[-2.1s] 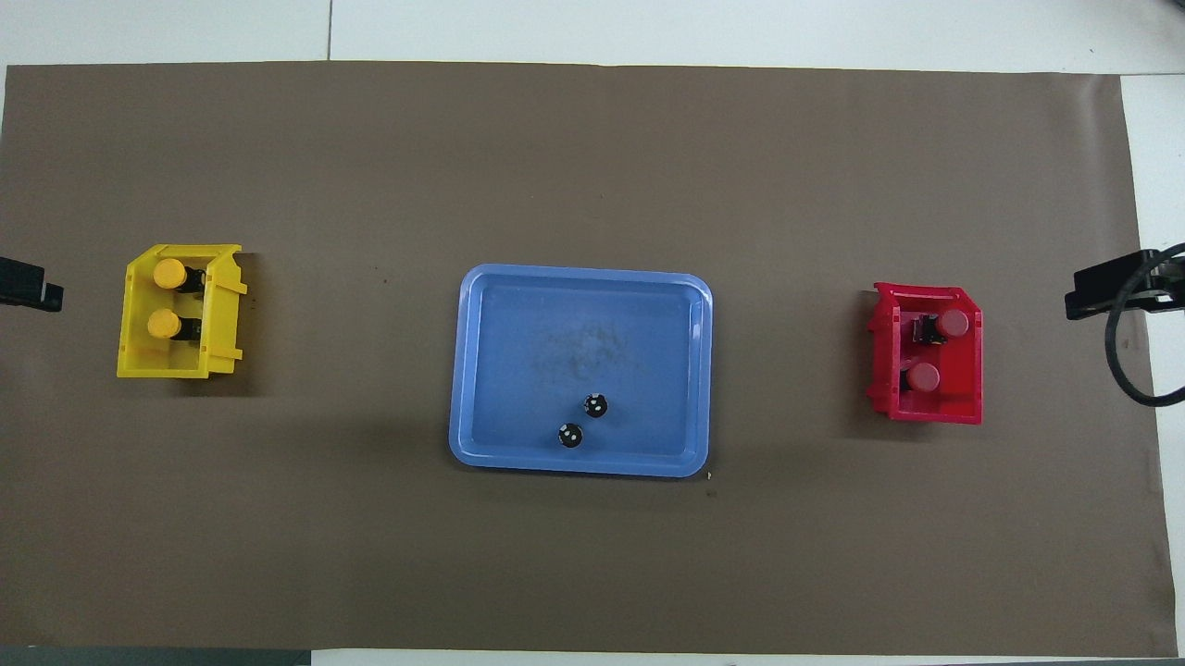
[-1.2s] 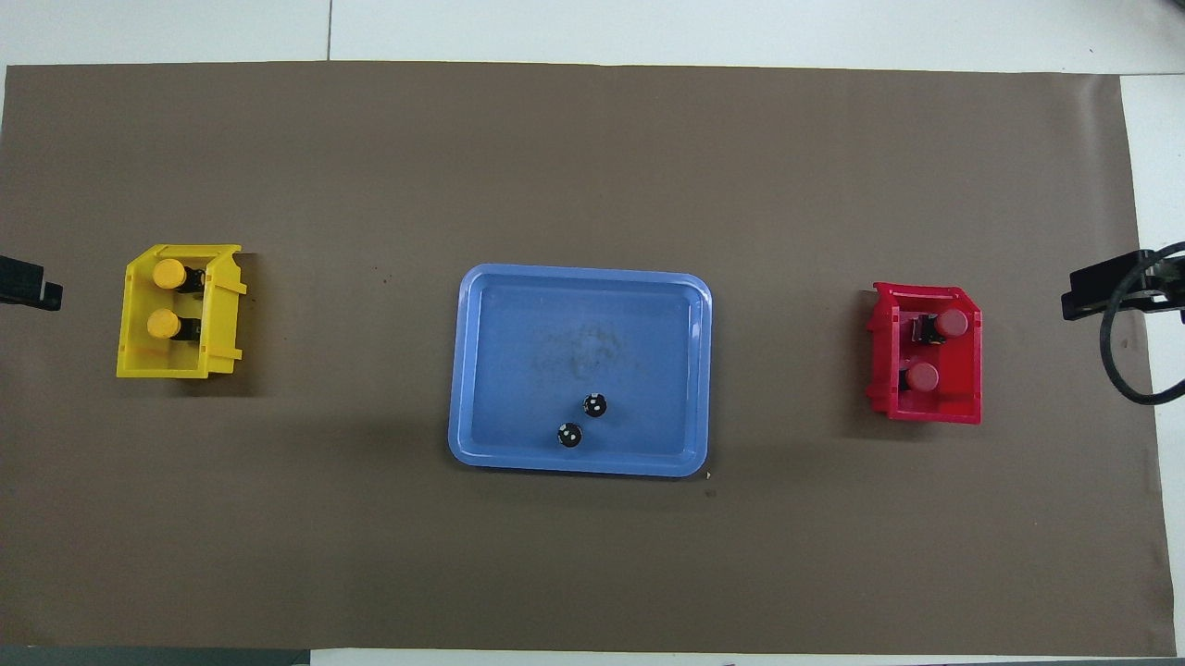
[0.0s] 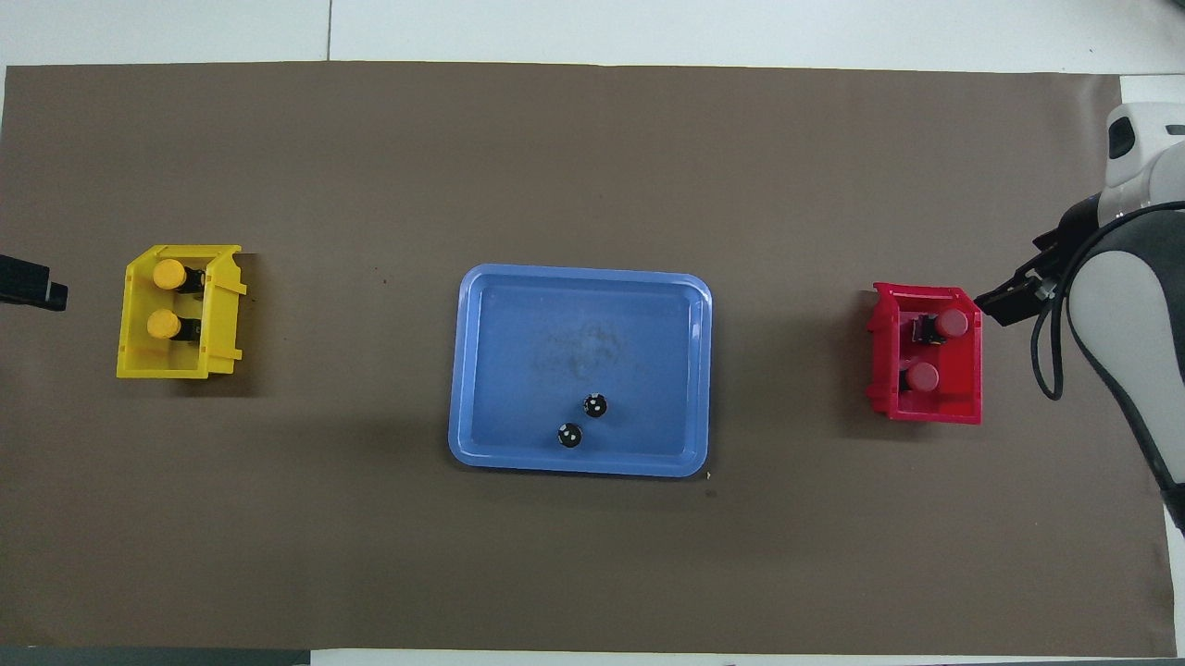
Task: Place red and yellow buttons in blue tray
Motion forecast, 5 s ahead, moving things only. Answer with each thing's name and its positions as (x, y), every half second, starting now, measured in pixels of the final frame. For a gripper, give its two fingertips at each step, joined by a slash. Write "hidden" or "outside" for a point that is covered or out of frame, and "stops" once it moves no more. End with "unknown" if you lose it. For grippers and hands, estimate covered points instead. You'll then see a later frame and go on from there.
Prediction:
red push button: (942, 326) (942, 326) (942, 326) (942, 326) (940, 328) (941, 309) (944, 282) (811, 272) hidden hidden hidden
robot's left gripper: (52, 297)/outside (73, 297)/outside (68, 297)/outside (73, 304)/outside (71, 307)/outside (72, 307)/outside (94, 276)/(1, 272) (140, 277)/(65, 274) (181, 314)/(116, 314) (188, 320)/(126, 319) (192, 325)/(139, 324)
robot's right gripper: (1041, 246)/(986, 302) (981, 278)/(945, 336) (968, 297)/(938, 350) (965, 302)/(939, 350) (959, 310)/(939, 347) (962, 312)/(948, 339) (966, 271)/(946, 297) (786, 275)/(754, 288) (666, 299)/(632, 301) (624, 331)/(593, 330) (627, 325)/(589, 325)

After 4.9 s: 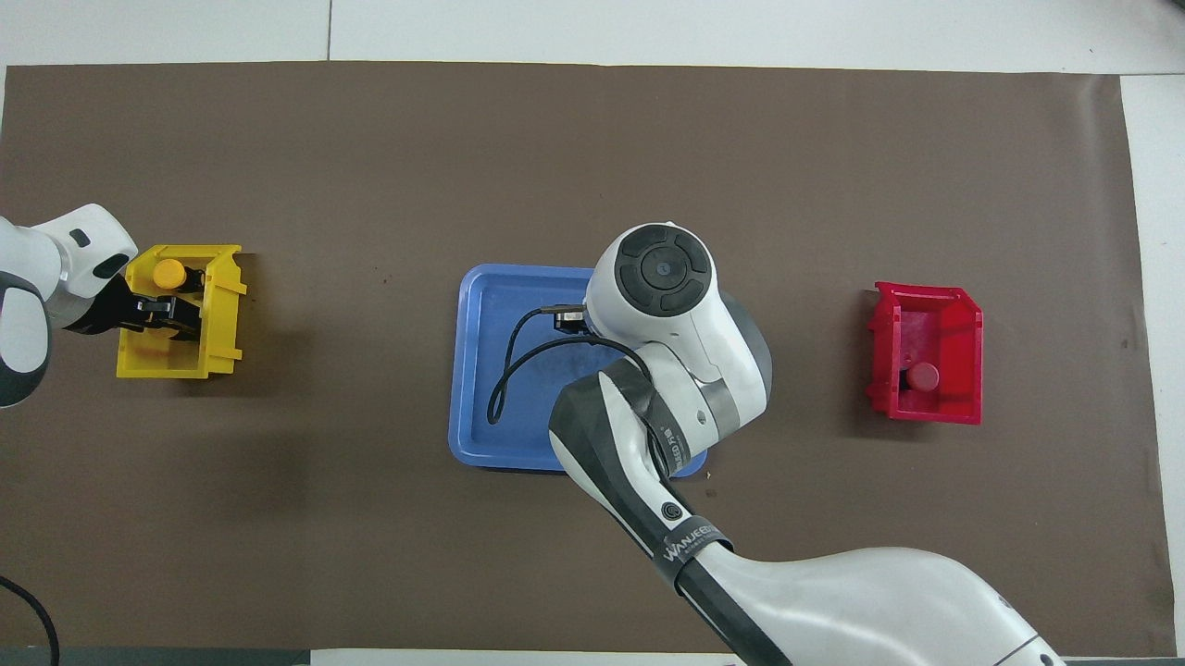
red push button: (920, 377) (920, 377) (920, 377) (920, 377) (920, 377) (920, 377) (920, 377) (920, 377) (924, 376) (940, 360) (887, 291)
yellow push button: (172, 326) (177, 324) (299, 295) (434, 305) (535, 327) stops
robot's left gripper: (191, 324)/(138, 323) (169, 320)/(138, 319) (242, 269)/(206, 269) (479, 302)/(447, 299) (551, 328)/(522, 326) (568, 322)/(512, 318) (460, 283)/(379, 278) (181, 279)/(100, 259) (138, 251)/(51, 235) (179, 253)/(100, 268) (166, 259)/(107, 270)
robot's right gripper: (625, 325)/(592, 325) (720, 278)/(662, 284) (957, 283)/(907, 316) (979, 329)/(926, 326) (961, 348)/(914, 343) (953, 355)/(912, 355) (945, 362)/(905, 362) (945, 366)/(907, 367) (938, 368)/(908, 369) (987, 346)/(954, 349) (913, 274)/(876, 276)

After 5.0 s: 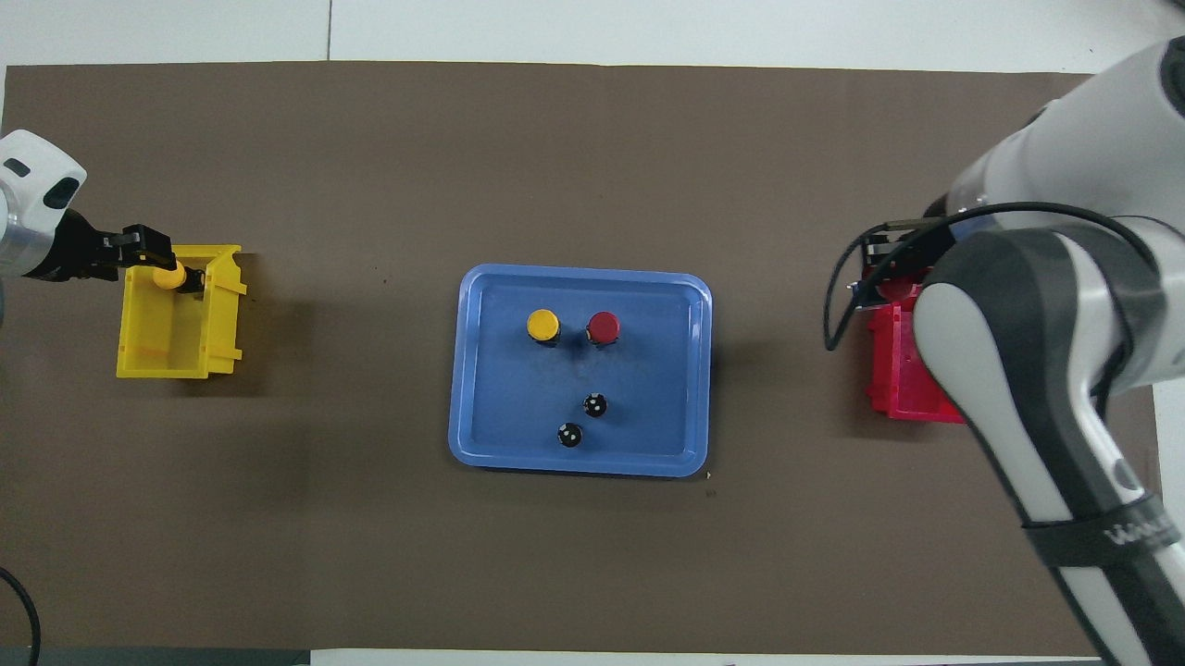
red push button: (887, 290) hidden (678, 326) (672, 340) stops
yellow push button: (178, 276) (178, 276) (178, 276) (178, 276) (291, 248) (409, 273) (477, 315) (487, 328) stops
robot's left gripper: (166, 259)/(107, 270) (180, 263)/(129, 273) (187, 265)/(139, 274) (186, 268)/(156, 273) (197, 214)/(161, 220) (443, 261)/(410, 265) (489, 311)/(459, 313) (496, 322)/(466, 323) (510, 320)/(442, 323) (414, 287)/(338, 288) (236, 268)/(151, 258)
robot's right gripper: (911, 274)/(874, 276) (729, 284)/(696, 282) (703, 313)/(672, 313) (692, 330)/(660, 331) (740, 297)/(667, 295) (979, 253)/(887, 234) (1162, 276)/(1056, 256) outside/(1117, 282) outside/(1124, 290) stops

